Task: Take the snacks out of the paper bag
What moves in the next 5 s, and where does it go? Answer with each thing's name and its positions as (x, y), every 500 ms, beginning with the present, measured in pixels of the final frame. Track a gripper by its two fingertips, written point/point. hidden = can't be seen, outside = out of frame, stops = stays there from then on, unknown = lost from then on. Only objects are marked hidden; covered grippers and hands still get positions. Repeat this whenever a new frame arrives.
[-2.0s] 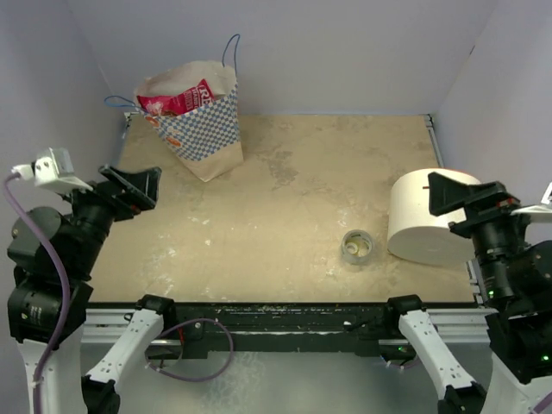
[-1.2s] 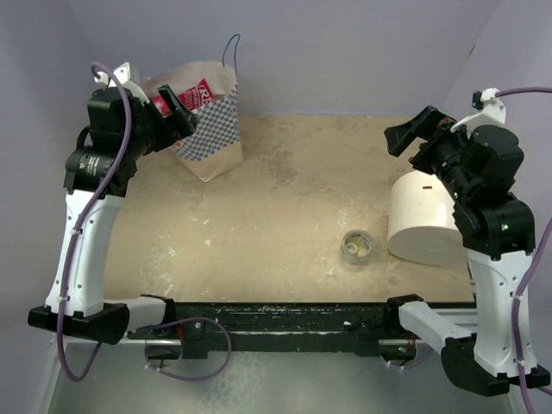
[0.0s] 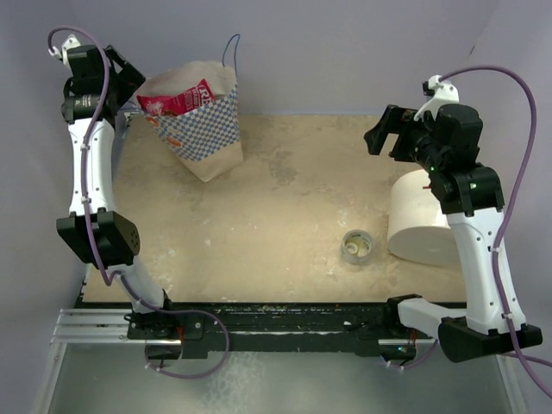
blue checkered paper bag: (195, 120) (195, 120) (195, 120) (195, 120) (195, 120) (193, 130) (191, 141) (189, 156) (188, 176) (187, 183) (187, 189)
red REAL crisp bag: (179, 112) (179, 112) (179, 112) (179, 112) (179, 112) (178, 125) (177, 138) (176, 157) (176, 181) (175, 188) (172, 193)
robot's left gripper: (117, 99)/(138, 77) (114, 106)/(130, 81) (106, 110)/(122, 83) (115, 115)/(124, 87) (135, 109)/(135, 109) (147, 118)/(147, 118) (160, 145)/(160, 145) (170, 179)/(170, 179) (175, 212)/(175, 212) (169, 228)/(169, 228) (147, 240)/(147, 240)
robot's right gripper: (367, 134)/(401, 137) (370, 128)/(404, 132) (371, 126)/(406, 129) (368, 131)/(404, 133) (368, 131)/(403, 133) (349, 137)/(383, 136) (328, 143)/(360, 141) (318, 149)/(348, 147) (294, 170)/(322, 168) (256, 160)/(282, 148) (202, 126)/(225, 113)

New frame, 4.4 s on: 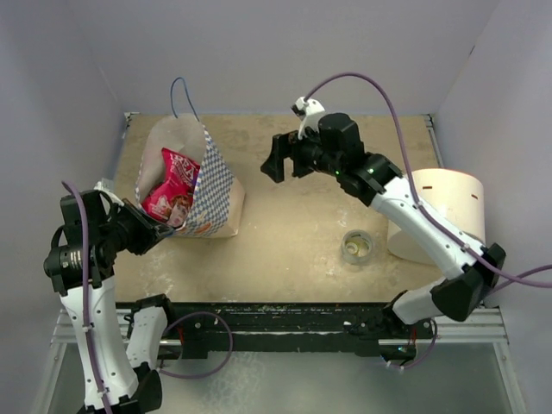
blue checkered paper bag: (187, 182) (187, 188) (186, 193) (193, 198) (205, 205) (217, 211) (218, 211) (218, 211) (218, 211) (214, 212) (195, 215)
red REAL crisp bag: (175, 187) (173, 192) (171, 198) (178, 200) (192, 201) (207, 202) (208, 202) (208, 202) (208, 202) (205, 202) (187, 205)
robot's left gripper: (172, 228)/(172, 228) (148, 239)/(148, 239) (147, 241)/(147, 241) (146, 239)/(146, 239) (146, 217)/(146, 217) (149, 197)/(156, 191) (139, 211)/(159, 184) (135, 203)/(141, 189) (133, 196)/(137, 187) (128, 187)/(128, 187) (106, 165)/(106, 165)
robot's right gripper: (262, 167)/(289, 156) (205, 127)/(228, 114) (197, 112)/(201, 110) (221, 119)/(221, 119) (275, 151)/(275, 151) (288, 165)/(302, 162) (273, 162)/(301, 155) (265, 163)/(288, 159) (266, 157)/(281, 156) (275, 159)/(275, 159) (258, 181)/(258, 181)

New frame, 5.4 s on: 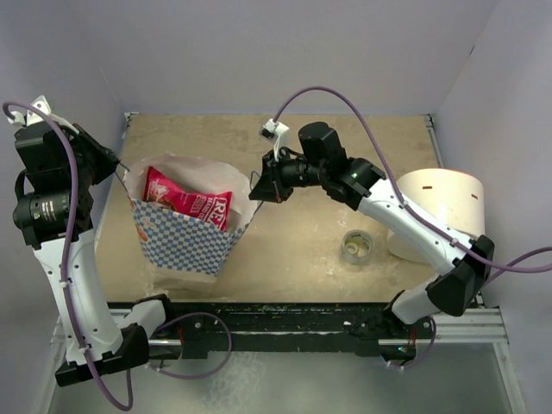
blue checkered paper bag: (188, 219) (195, 211) (203, 209) (208, 213) (209, 213) (209, 213) (208, 213) (206, 212) stops
red REAL crisp bag: (186, 205) (194, 198) (205, 196) (216, 199) (218, 199) (217, 198) (216, 197) (218, 187) (238, 148) (307, 109) (297, 159)
robot's left gripper: (112, 150)/(112, 150) (129, 135)/(129, 135) (169, 149)/(169, 149) (178, 162)/(178, 162) (180, 173)/(180, 173) (181, 176)/(181, 176) (182, 180)/(182, 180) (180, 184)/(180, 184) (175, 186)/(175, 186) (172, 186)/(172, 186) (170, 186)/(170, 186)
robot's right gripper: (250, 194)/(250, 194) (246, 188)/(247, 188) (272, 211)/(276, 206) (257, 172)/(281, 151) (217, 187)/(230, 171) (203, 190)/(216, 179) (203, 187)/(204, 186) (203, 176)/(203, 176) (230, 122)/(230, 122) (305, 72)/(305, 72) (301, 134)/(301, 134)

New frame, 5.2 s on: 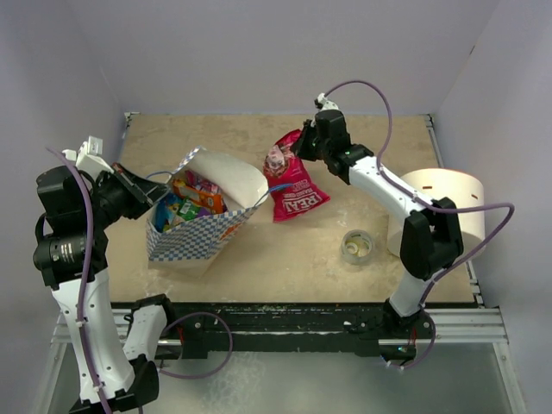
blue checkered paper bag: (202, 211) (200, 210) (200, 210) (201, 210) (201, 208) (201, 212) (203, 219) (205, 227) stops
red REAL crisp bag: (292, 177) (302, 171) stops
purple snack packet with white label: (202, 185) (200, 184) (199, 184) (200, 184) (199, 184) (204, 188) (212, 196) (220, 203) stops
purple Fox's candy bag: (198, 221) (195, 220) (195, 220) (196, 220) (197, 219) (197, 225) (196, 234) (194, 244) stops
robot's left gripper: (170, 185)/(170, 185) (169, 184)/(169, 184) (168, 182)/(168, 182) (167, 181)/(167, 181) (159, 165)/(159, 165) (147, 127)/(147, 127) (160, 142)/(160, 142) (169, 169)/(169, 169) (174, 171)/(174, 171) (178, 178)/(178, 178) (180, 180)/(180, 180)
robot's right gripper: (293, 147)/(293, 147) (322, 146)/(322, 146) (319, 135)/(337, 138) (266, 178)/(281, 181) (275, 204)/(275, 204) (250, 231)/(250, 231) (256, 241)/(257, 240) (253, 207)/(262, 196) (209, 231)/(215, 215) (214, 216)/(219, 209) (219, 206)/(223, 201)

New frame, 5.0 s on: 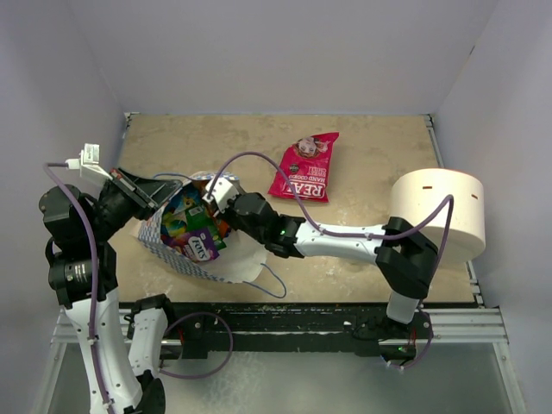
purple snack packet with white label: (222, 205) (222, 206) (224, 207) (229, 207) (241, 203) (274, 178) (306, 153) (315, 148) (309, 154) (306, 156) (307, 159)
robot's right gripper: (219, 207)/(223, 201) (220, 209)/(226, 202) (218, 210)/(229, 200) (225, 207)/(225, 207) (249, 207)/(249, 207) (320, 149)/(320, 149) (319, 140)/(319, 140) (320, 145)/(320, 145) (318, 152)/(319, 152) (311, 150)/(313, 151) (313, 160)/(326, 163)

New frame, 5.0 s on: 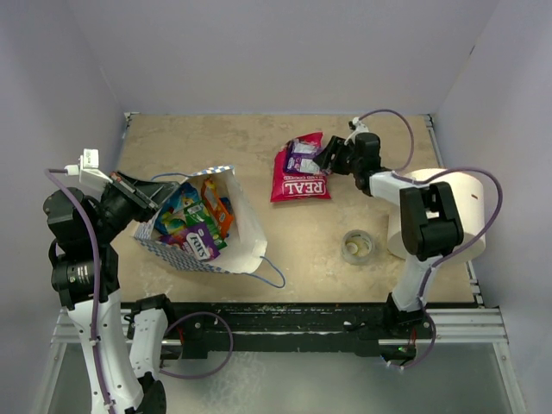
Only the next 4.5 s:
blue checkered paper bag: (203, 224) (205, 227) (207, 229) (207, 229) (204, 236) stops
purple Fox's candy bag: (191, 242) (192, 244) (193, 246) (193, 246) (190, 252) (189, 253) (188, 253) (187, 254) (190, 254) (220, 242)
robot's left gripper: (177, 182)/(177, 182) (180, 183)/(180, 183) (181, 189)/(181, 189) (181, 187)/(181, 187) (184, 189)/(184, 189) (185, 192)/(185, 192) (185, 193)/(185, 193) (186, 196)/(186, 196) (185, 199)/(185, 199) (181, 201)/(181, 201)
robot's right gripper: (314, 160)/(327, 163) (324, 153)/(345, 156) (252, 222)/(258, 203) (227, 254)/(227, 247) (208, 290)/(204, 274) (212, 255)/(215, 227) (200, 261)/(200, 230) (197, 258)/(197, 247) (200, 253)/(200, 253) (223, 232)/(223, 232)

